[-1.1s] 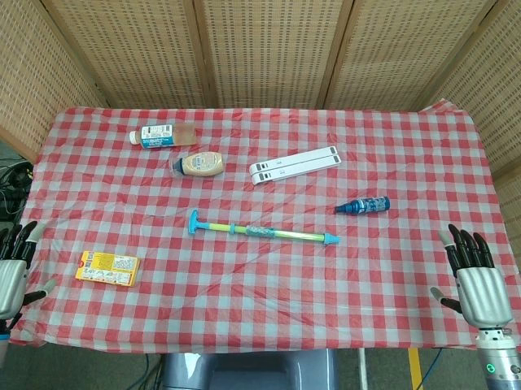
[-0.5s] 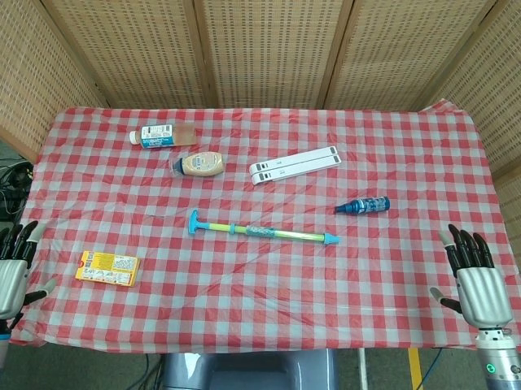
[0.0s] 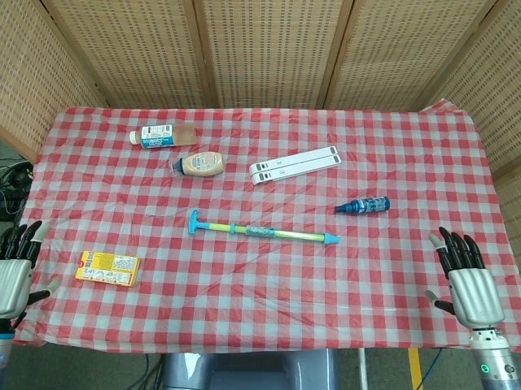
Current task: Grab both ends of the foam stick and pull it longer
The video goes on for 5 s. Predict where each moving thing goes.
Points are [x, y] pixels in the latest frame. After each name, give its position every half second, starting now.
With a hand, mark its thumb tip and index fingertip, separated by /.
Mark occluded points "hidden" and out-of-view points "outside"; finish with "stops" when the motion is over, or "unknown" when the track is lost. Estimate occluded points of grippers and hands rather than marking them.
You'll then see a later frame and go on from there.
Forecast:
yellow-green and blue pump stick: [261, 232] [261, 232] [261, 232] [261, 232] [261, 232] [261, 232] [261, 228] [259, 221] [246, 208] [243, 198] [243, 197]
left robot hand: [58, 282]/[47, 224] [90, 249]/[84, 199] [148, 220]/[148, 197] [194, 223]/[200, 204] [208, 233]/[215, 216] [208, 236]/[215, 219] [206, 232]/[214, 214] [202, 222]/[208, 203] [187, 208]/[192, 190] [182, 200]/[186, 181] [182, 199]/[186, 180]
right robot hand: [427, 292]/[431, 236] [429, 288]/[436, 230] [437, 282]/[447, 225] [440, 281]/[451, 223] [438, 281]/[449, 223] [439, 281]/[449, 223] [437, 281]/[448, 223] [434, 280]/[445, 222] [420, 264]/[429, 213] [375, 232]/[376, 194] [323, 224]/[321, 193]

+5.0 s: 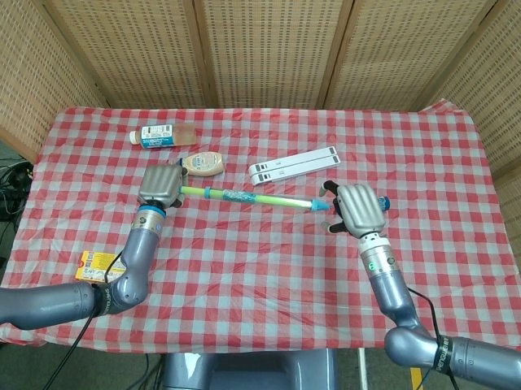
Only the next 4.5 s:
yellow-green and blue pump stick: [243, 197] [246, 201] [246, 203] [247, 205] [248, 206] [254, 208] stops
left robot hand: [182, 199]/[186, 180] [185, 202]/[189, 184] [185, 204]/[190, 185] [186, 206]/[190, 188] [180, 207]/[185, 188] [163, 212]/[167, 194] [145, 213]/[148, 196] [142, 219]/[145, 197] [142, 236]/[148, 191] [136, 236]/[138, 188]
right robot hand: [323, 224]/[321, 193] [317, 227]/[316, 202] [313, 226]/[313, 200] [314, 224]/[313, 206] [318, 223]/[318, 206] [346, 223]/[347, 204] [362, 224]/[362, 204] [369, 228]/[371, 204] [371, 245]/[376, 194] [372, 259]/[374, 202]

